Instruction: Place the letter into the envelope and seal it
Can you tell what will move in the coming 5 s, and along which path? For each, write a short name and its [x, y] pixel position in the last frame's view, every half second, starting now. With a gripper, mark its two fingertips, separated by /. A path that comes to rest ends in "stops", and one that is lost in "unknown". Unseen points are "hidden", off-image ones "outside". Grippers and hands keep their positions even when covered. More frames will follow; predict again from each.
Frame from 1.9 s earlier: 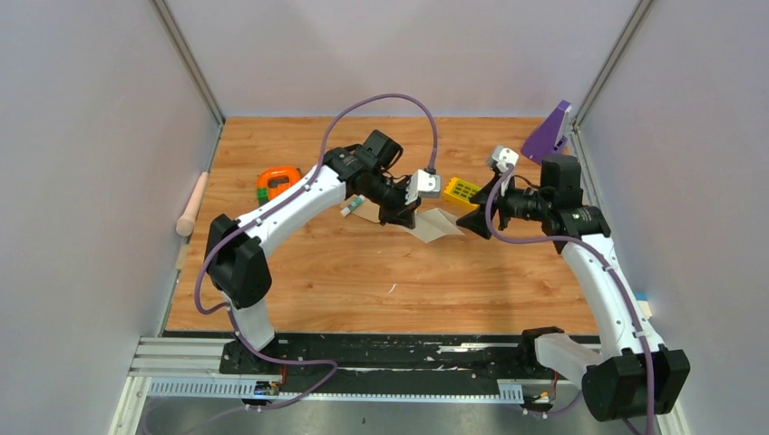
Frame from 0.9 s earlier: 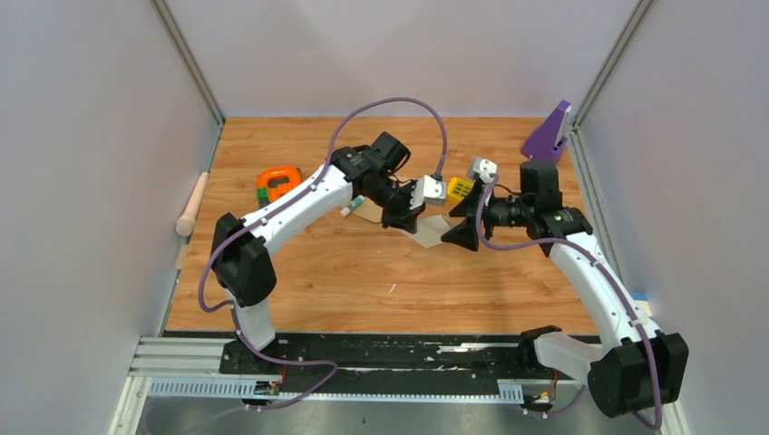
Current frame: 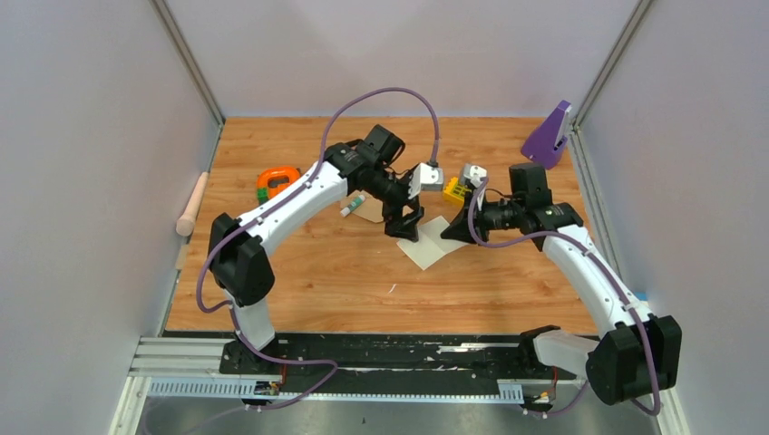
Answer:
cream paper letter: [431, 242] [430, 246] [434, 242] [441, 234] [452, 223] [454, 217] [454, 212] [452, 210] [451, 207] [451, 204] [447, 211]
robot's left gripper: [419, 211]/[418, 240] [429, 217]/[429, 233] [433, 230]/[433, 230] [429, 232]/[429, 233] [427, 232]/[427, 233] [424, 228]/[423, 237] [416, 204]/[416, 232] [423, 203]/[423, 229] [425, 204]/[429, 216] [434, 202]/[434, 202] [428, 205]/[428, 205]
robot's right gripper: [441, 235]/[441, 234] [439, 238]/[439, 238] [442, 236]/[442, 235] [449, 229]/[450, 229] [461, 215]/[462, 214] [467, 208]/[468, 208] [463, 212]/[463, 212] [459, 211]/[459, 210] [461, 202]/[462, 201] [463, 196]/[463, 195] [456, 212]/[470, 194]

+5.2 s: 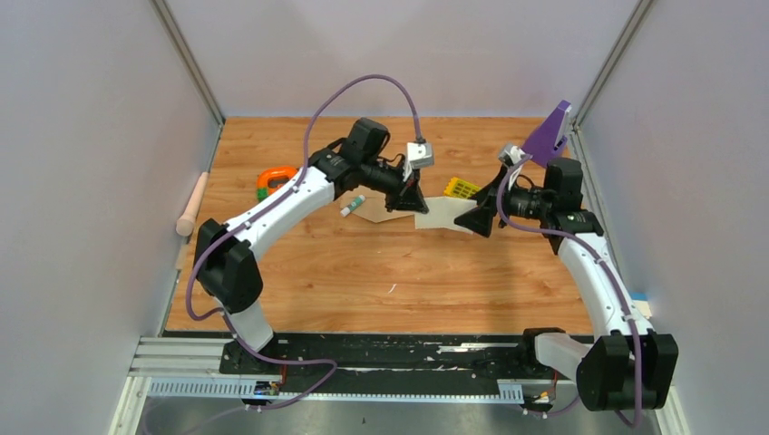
cream paper letter: [446, 214] [441, 254] [441, 254] [440, 248] [431, 231] [428, 220] [424, 222] [424, 235] [424, 244] [425, 240] [427, 233]
robot's left gripper: [429, 212]/[429, 212] [427, 245]/[427, 245] [428, 243]/[428, 243] [426, 237]/[426, 237] [415, 220]/[415, 220] [419, 215]/[419, 215] [408, 208]/[408, 208] [415, 228]/[415, 228] [412, 234]/[412, 234] [413, 229]/[413, 238] [380, 162]/[390, 189]
robot's right gripper: [454, 219]/[466, 200] [448, 234]/[452, 217] [442, 239]/[444, 230] [444, 237]/[444, 235] [449, 232]/[449, 232] [456, 226]/[457, 225] [456, 233]/[463, 216] [452, 236]/[458, 218] [440, 248]/[444, 234] [441, 241]/[441, 240] [449, 234]/[449, 233]

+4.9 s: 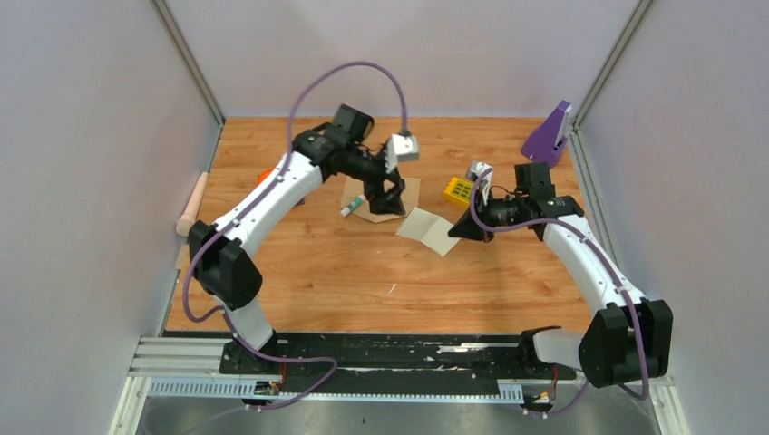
cream paper letter: [428, 232] [425, 237] [429, 236] [434, 237] [436, 240] [434, 242] [434, 243] [434, 243] [431, 247] [431, 252] [432, 253]
robot's left gripper: [400, 183]/[404, 212] [391, 168]/[403, 193] [418, 202]/[421, 227] [429, 214]/[428, 240] [432, 222]/[431, 237] [434, 223]/[434, 231] [436, 225]/[435, 232] [437, 231]/[437, 231] [434, 238]/[434, 238] stops
robot's right gripper: [447, 233]/[448, 233] [447, 239]/[447, 238] [447, 233]/[447, 233] [447, 228]/[447, 228] [445, 231]/[446, 231] [443, 235]/[443, 234] [441, 236]/[441, 236] [441, 237]/[441, 235] [449, 233]/[455, 212] [441, 246]/[443, 228] [439, 245]/[439, 243]

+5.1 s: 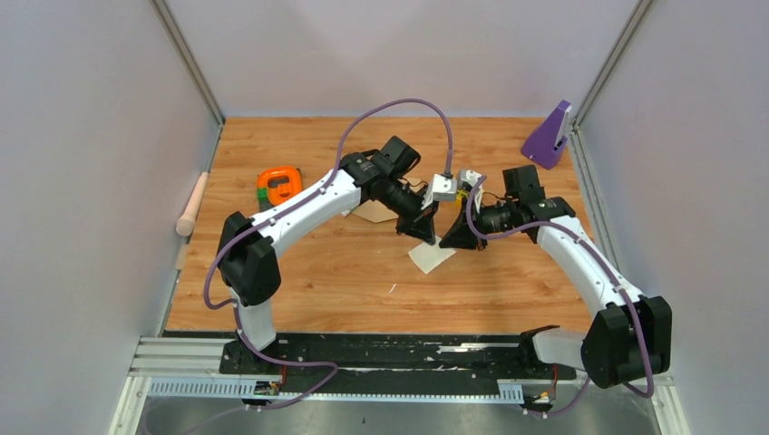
cream paper letter: [433, 254] [443, 244] [440, 239] [444, 245] [445, 249] [447, 252] [444, 252] [443, 252] [447, 250] [452, 244] [457, 241]
robot's left gripper: [435, 243]/[435, 243] [434, 230]/[432, 253] [434, 241]/[434, 241] [437, 247]/[437, 247] [438, 250]/[438, 250] [439, 240]/[436, 261] [444, 229]/[443, 245] [448, 236]/[447, 246] [446, 241]/[445, 243] [444, 241]/[444, 242] [440, 238]/[440, 238]
robot's right gripper: [439, 245]/[439, 244] [449, 234]/[449, 234] [449, 234]/[449, 230] [445, 240]/[446, 224] [445, 237]/[445, 231] [446, 234]/[446, 233] [444, 235]/[444, 235] [444, 234]/[444, 234] [447, 232]/[447, 231] [454, 227]/[455, 226] [459, 225]/[459, 224]

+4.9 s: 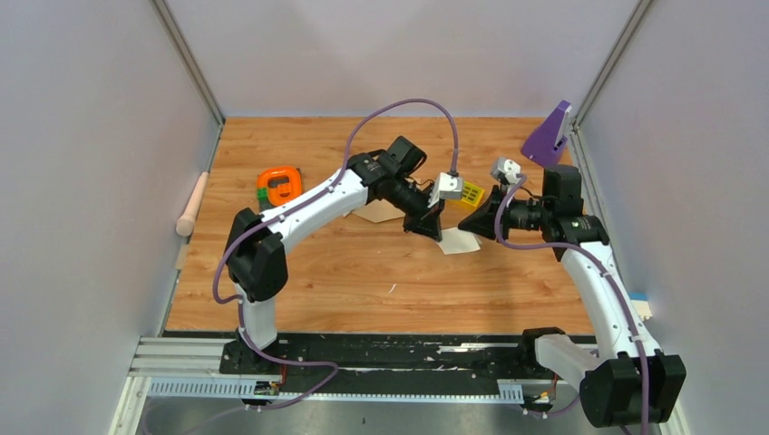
cream paper letter: [457, 240] [457, 241] [451, 246] [445, 250] [441, 233] [438, 219] [440, 218] [442, 217] [444, 217] [446, 219] [456, 212]
robot's left gripper: [440, 238]/[440, 238] [432, 227]/[429, 247] [437, 225]/[435, 247] [445, 247]/[445, 247] [440, 232]/[440, 232] [438, 219]/[438, 219] [443, 216]/[443, 216] [444, 210]/[444, 210] [442, 215]/[442, 215] [441, 214]/[442, 222] [395, 166]/[412, 190]
robot's right gripper: [458, 225]/[459, 224] [460, 224]/[460, 224] [450, 231]/[450, 231] [447, 234]/[448, 231] [451, 235]/[457, 214] [452, 223]/[460, 204] [452, 224]/[457, 207] [451, 222]/[452, 215] [450, 221]/[452, 214] [452, 217]/[452, 217] [469, 206]/[469, 205]

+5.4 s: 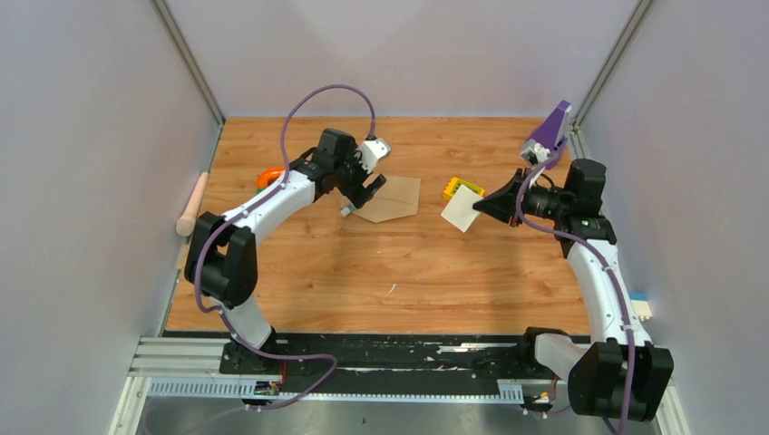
green and white glue stick: [352, 207] hidden [352, 207] hidden hidden [315, 195] stops
robot's left gripper: [354, 174]/[372, 197] [347, 201]/[359, 218] [348, 204]/[357, 216] [348, 208]/[350, 211] [321, 189]/[324, 192] [315, 198]/[319, 200] [307, 193]/[325, 203] [309, 166]/[334, 180] [325, 157]/[347, 174] [325, 147]/[347, 166] [333, 148]/[350, 170]

